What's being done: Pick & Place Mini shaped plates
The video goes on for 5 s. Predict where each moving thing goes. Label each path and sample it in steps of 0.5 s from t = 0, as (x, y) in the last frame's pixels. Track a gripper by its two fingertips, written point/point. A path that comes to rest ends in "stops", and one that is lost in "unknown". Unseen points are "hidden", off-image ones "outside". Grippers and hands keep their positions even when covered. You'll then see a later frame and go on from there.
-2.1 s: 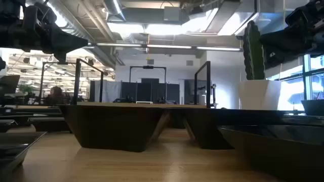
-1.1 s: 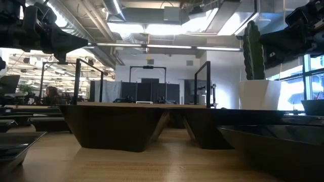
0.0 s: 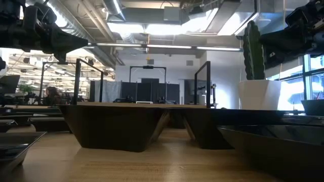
robot's left gripper: (88, 43)/(88, 43) (88, 43)/(88, 43) (88, 43)/(88, 43) (88, 43)/(88, 43) (88, 43)/(88, 43) (88, 43)/(88, 43) (88, 43)/(88, 43) (88, 43)/(88, 43) (88, 43)/(88, 43) (88, 36)/(88, 36) (89, 38)/(88, 38)

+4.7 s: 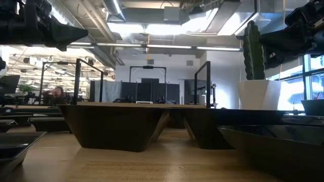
robot's left gripper: (88, 34)/(88, 34) (88, 43)/(88, 43) (88, 41)/(88, 41) (88, 41)/(88, 41) (88, 41)/(88, 41) (88, 41)/(88, 41) (88, 41)/(88, 41) (88, 41)/(88, 41) (88, 41)/(88, 41) (89, 41)/(88, 41) (88, 41)/(84, 38)
robot's right gripper: (262, 37)/(259, 39) (264, 36)/(262, 38) (263, 17)/(261, 18) (241, 18)/(240, 21) (241, 56)/(240, 56) (237, 72)/(236, 72) (253, 94)/(250, 95) (262, 90)/(253, 95) (261, 90)/(252, 96) (255, 94)/(254, 94) (256, 93)/(254, 94)

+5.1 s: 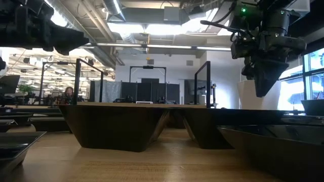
robot's right gripper: (256, 93)/(254, 94) (261, 91)/(256, 95) (269, 96)/(264, 99) (275, 95)/(260, 100) (275, 95)/(259, 101) (276, 95)/(260, 101) (273, 96)/(263, 100) (269, 98)/(267, 98) (269, 98)/(267, 98) (256, 96)/(249, 99) (259, 96)/(251, 100)

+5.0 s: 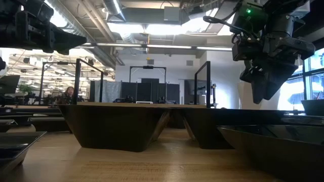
robot's right gripper: (259, 96)/(251, 100) (259, 96)/(251, 100) (259, 96)/(251, 100) (259, 96)/(251, 100) (259, 96)/(251, 100) (259, 96)/(251, 100) (259, 96)/(251, 100) (259, 96)/(250, 100) (249, 91)/(241, 96) (247, 90)/(240, 95) (245, 89)/(241, 96)

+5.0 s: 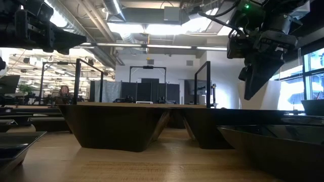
small black plate: (287, 120) (287, 120) (287, 120) (287, 120) (287, 120) (285, 117) (283, 113) (270, 115) (248, 93) (197, 58) (172, 71)
robot's right gripper: (245, 89)/(241, 96) (243, 90)/(238, 95) (245, 92)/(239, 96) (259, 99)/(255, 101) (269, 113)/(257, 114) (272, 128)/(262, 128) (264, 127)/(263, 127) (253, 118)/(252, 118) (234, 86)/(234, 86) (186, 32)/(186, 32) (167, 68)/(167, 68)

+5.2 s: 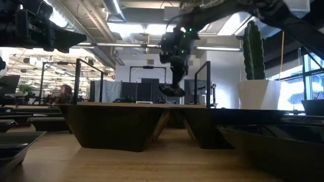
small black plate: (172, 90) (178, 100) (178, 100) (181, 101) stops
robot's right gripper: (174, 84)/(174, 84) (180, 93)/(180, 93) (180, 93)/(180, 93) (182, 97)/(182, 97) (182, 96)/(184, 95) (181, 75)/(183, 75) (193, 5)/(192, 10) outside outside outside outside

